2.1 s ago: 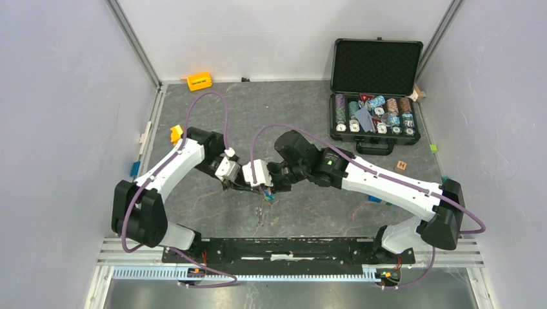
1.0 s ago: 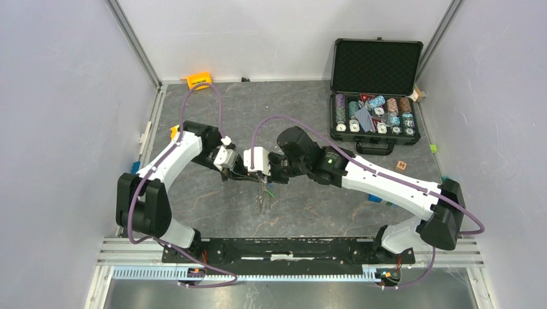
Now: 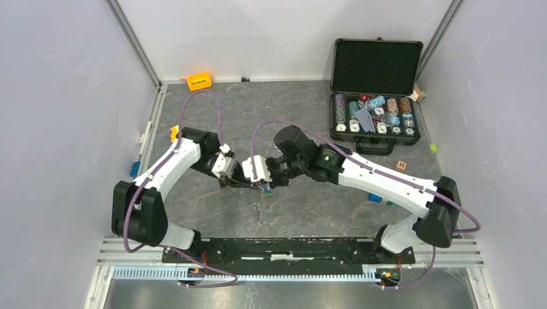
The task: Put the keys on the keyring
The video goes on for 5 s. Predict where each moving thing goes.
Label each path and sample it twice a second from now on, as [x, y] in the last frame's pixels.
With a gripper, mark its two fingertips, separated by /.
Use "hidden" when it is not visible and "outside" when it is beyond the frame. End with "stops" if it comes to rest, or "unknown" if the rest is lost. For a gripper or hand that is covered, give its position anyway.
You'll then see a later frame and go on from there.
large metal keyring: [258, 204] [263, 204] [262, 202] [263, 201] [264, 200] [264, 200] [259, 190] [254, 178] [251, 179] [252, 187] [256, 194]
green-headed key: [268, 194] [267, 193] [268, 191] [268, 190] [267, 190] [265, 190] [260, 185] [255, 178] [252, 179] [252, 185] [256, 192]
robot's left gripper: [259, 188]/[259, 188] [261, 186]/[261, 186] [261, 185]/[261, 185] [261, 184]/[261, 184] [261, 184]/[261, 184] [261, 183]/[261, 183] [261, 175]/[261, 175] [256, 170]/[256, 170] [249, 164]/[249, 164] [251, 171]/[251, 171] [252, 179]/[252, 179]
robot's right gripper: [258, 181]/[258, 181] [260, 179]/[260, 179] [260, 179]/[260, 179] [260, 177]/[260, 176] [260, 178]/[259, 176] [260, 178]/[260, 178] [265, 170]/[265, 170] [278, 168]/[278, 164] [279, 179]/[278, 161] [261, 170]/[259, 161] [257, 178]/[256, 172]

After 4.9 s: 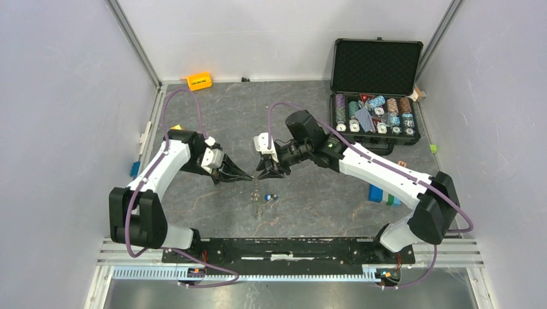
green-headed key: [256, 192] [255, 193] [255, 194] [256, 192] [264, 186] [263, 184] [260, 185] [257, 185] [257, 187] [259, 189] [265, 188]
robot's right gripper: [258, 178]/[256, 171] [257, 180]/[256, 174] [260, 183]/[259, 177] [257, 183]/[256, 178] [255, 181]/[255, 181] [256, 179]/[256, 179] [256, 176]/[256, 176] [256, 176]/[256, 176] [257, 175]/[257, 175] [268, 175]/[267, 168] [261, 179]/[259, 170]

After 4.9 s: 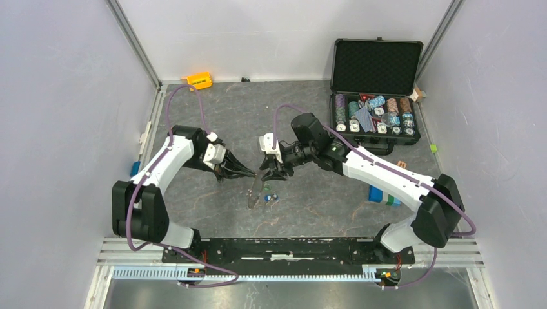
large metal keyring: [255, 190] [256, 191] [258, 191] [258, 192] [261, 192] [261, 190] [258, 192] [258, 192] [258, 191] [255, 175] [254, 154]
green-headed key: [266, 188] [263, 188] [260, 187] [260, 186] [260, 186] [261, 184] [259, 186] [259, 188] [258, 189] [255, 178] [257, 158]
robot's left gripper: [256, 175]/[256, 175] [256, 175]/[256, 175] [255, 176]/[255, 176] [256, 178]/[256, 178] [256, 180]/[256, 181] [256, 176]/[255, 181] [256, 175]/[256, 177] [256, 176]/[256, 176] [256, 176]/[256, 176] [256, 163]/[256, 163] [252, 129]/[252, 129]
robot's right gripper: [261, 179]/[259, 170] [258, 179]/[257, 175] [258, 177]/[258, 177] [259, 175]/[259, 175] [257, 177]/[257, 177] [259, 175]/[259, 175] [259, 174]/[259, 174] [258, 174]/[258, 174] [266, 170]/[266, 164] [263, 176]/[262, 169] [266, 166]/[265, 159]

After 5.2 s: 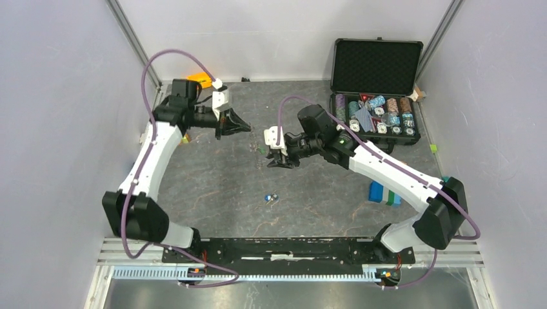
large metal keyring: [255, 145] [259, 154] [263, 163] [267, 171] [268, 175] [270, 179] [275, 184] [279, 186] [277, 181] [279, 173] hidden
green-headed key: [261, 151] [260, 152] [258, 153] [257, 154] [265, 172] [273, 191] [272, 198] [270, 198] [274, 195] hidden hidden
robot's left gripper: [251, 129]/[251, 129] [259, 131]/[259, 131] [264, 153]/[264, 153] [270, 162]/[270, 162] [271, 164]/[271, 164] [271, 163]/[271, 163] [272, 165]/[272, 165] [272, 165]/[272, 170] [273, 159]/[272, 170] [273, 158]/[271, 168] [268, 165]/[266, 175]
robot's right gripper: [267, 165]/[267, 158] [269, 156]/[268, 150] [274, 157]/[273, 152] [277, 168]/[276, 163] [274, 165]/[274, 162] [272, 165]/[272, 165] [276, 165]/[276, 165] [275, 167]/[275, 167] [277, 165]/[277, 165] [281, 164]/[281, 164] [284, 161]/[284, 161]

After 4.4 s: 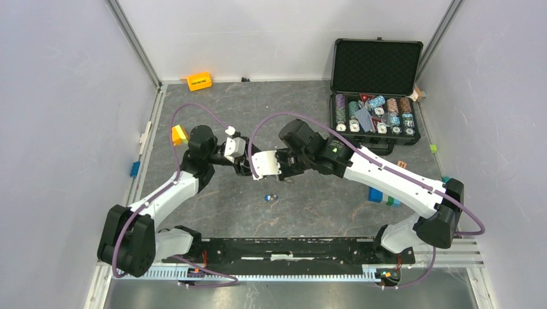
large metal keyring: [279, 173] hidden hidden hidden [313, 182] [311, 181] [320, 176] [321, 178] [316, 177] [318, 177] [324, 179]
green-headed key: hidden hidden hidden hidden [298, 186] [307, 183] hidden hidden hidden hidden [312, 180]
robot's left gripper: [273, 160]/[272, 169] [269, 164]/[267, 174] [268, 170]/[265, 184] [273, 186]/[270, 198] [277, 188]/[279, 198] [274, 187]/[279, 194] [275, 190]/[279, 196] [277, 195]/[278, 197] [278, 197]/[278, 197] [278, 191]/[279, 192] [279, 197]/[281, 206]
robot's right gripper: [279, 165]/[279, 165] [283, 161]/[283, 161] [291, 160]/[291, 160] [313, 155]/[313, 155] [319, 154]/[319, 154] [321, 153]/[321, 153] stops

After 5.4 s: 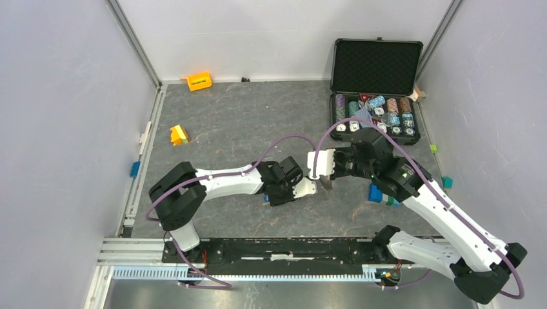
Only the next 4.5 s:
robot's left gripper: [280, 196]/[281, 203] [278, 196]/[279, 201] [279, 198]/[279, 198] [278, 192]/[278, 192] [278, 188]/[276, 203] [279, 194]/[275, 205] [278, 198]/[277, 200] [278, 196]/[278, 196] [279, 189]/[278, 193] [281, 191]/[279, 199]

